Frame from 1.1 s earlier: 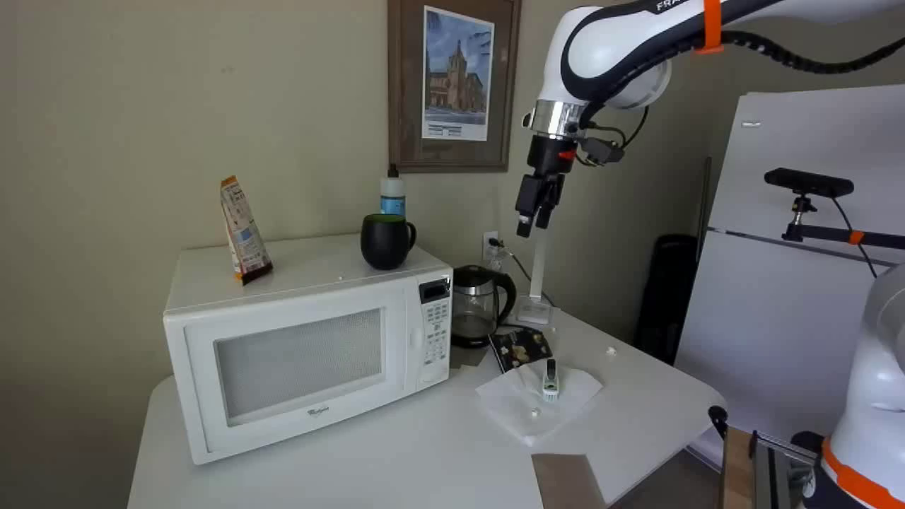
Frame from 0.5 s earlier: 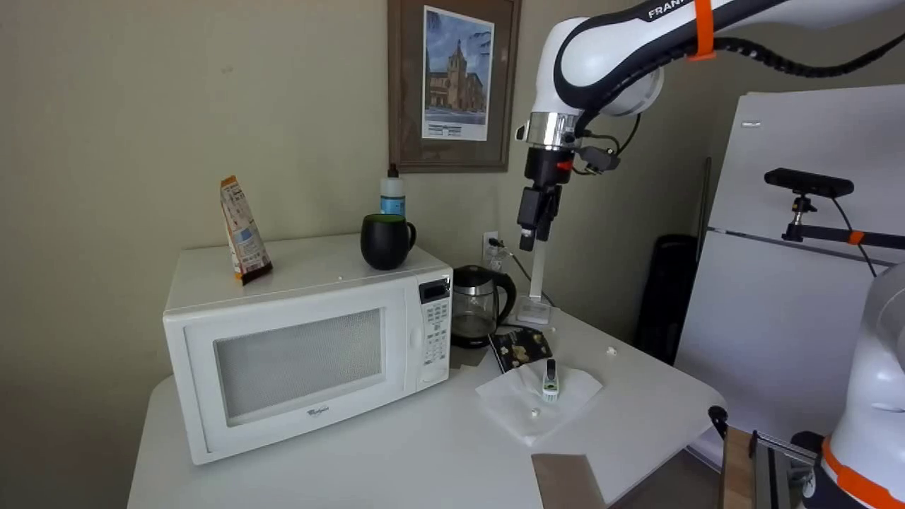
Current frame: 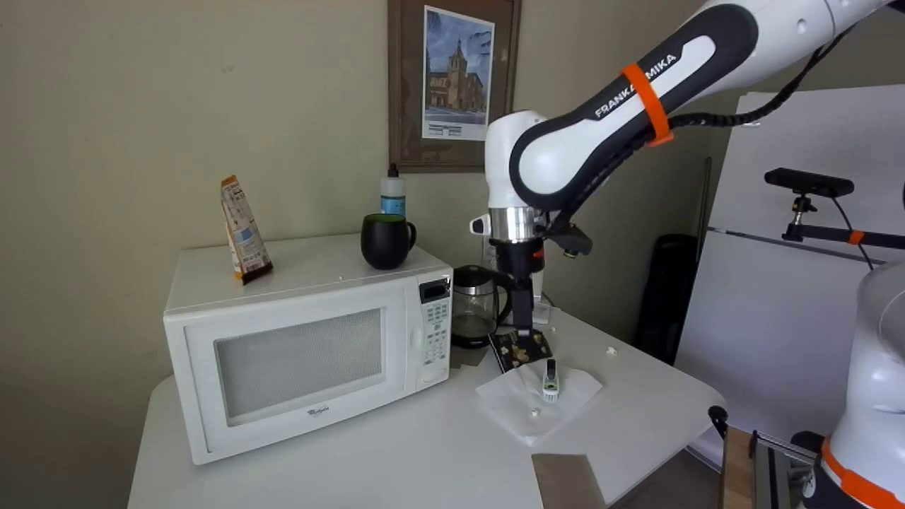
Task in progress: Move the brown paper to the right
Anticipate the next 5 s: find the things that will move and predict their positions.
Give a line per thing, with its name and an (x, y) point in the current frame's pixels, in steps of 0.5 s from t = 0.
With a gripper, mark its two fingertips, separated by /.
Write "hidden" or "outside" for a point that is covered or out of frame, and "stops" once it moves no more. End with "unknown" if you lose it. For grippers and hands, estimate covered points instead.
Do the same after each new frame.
brown paper: (568, 484) (568, 484) (568, 484) (568, 484) (568, 484) (568, 484) (568, 484) (563, 473) (552, 449) (541, 426) (545, 386)
gripper: (525, 324)/(526, 346) (522, 373)/(529, 402) (520, 379)/(531, 410) (525, 431)/(540, 470) (556, 462)/(568, 504) (576, 460)/(581, 501) (579, 455)/(583, 495) (559, 460)/(563, 496) (552, 473)/(553, 486) (538, 429)/(538, 434) (543, 338)/(542, 342)

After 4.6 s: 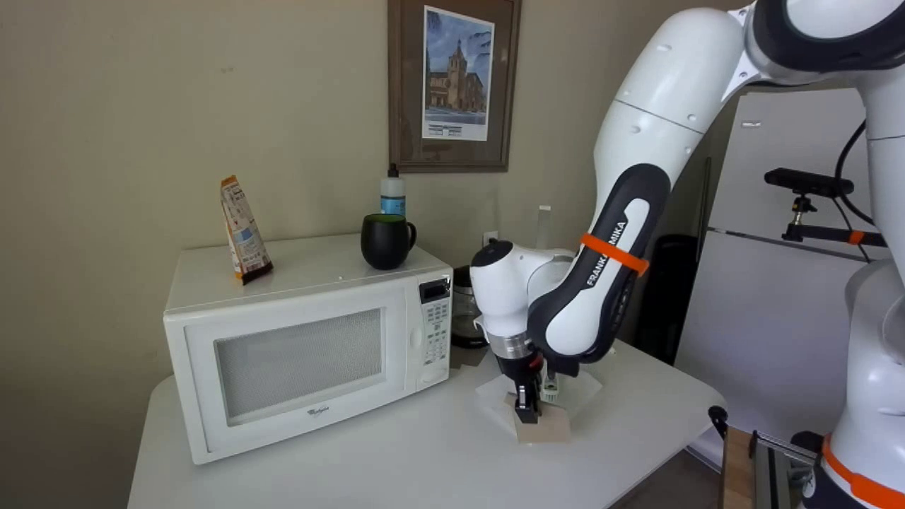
brown paper: (539, 421) (546, 377) (554, 333) (558, 291) (511, 288) (490, 306) (476, 307) (466, 328) (458, 356) (452, 375) (452, 375)
gripper: (536, 413)/(536, 417) (546, 330)/(544, 334) (551, 328)/(550, 332) (560, 281)/(558, 284) (512, 276)/(510, 279) (487, 304)/(486, 306) (475, 299)/(474, 301) (469, 309)/(466, 314) (473, 302)/(464, 318) (466, 304)/(459, 322) (484, 316)/(478, 331)

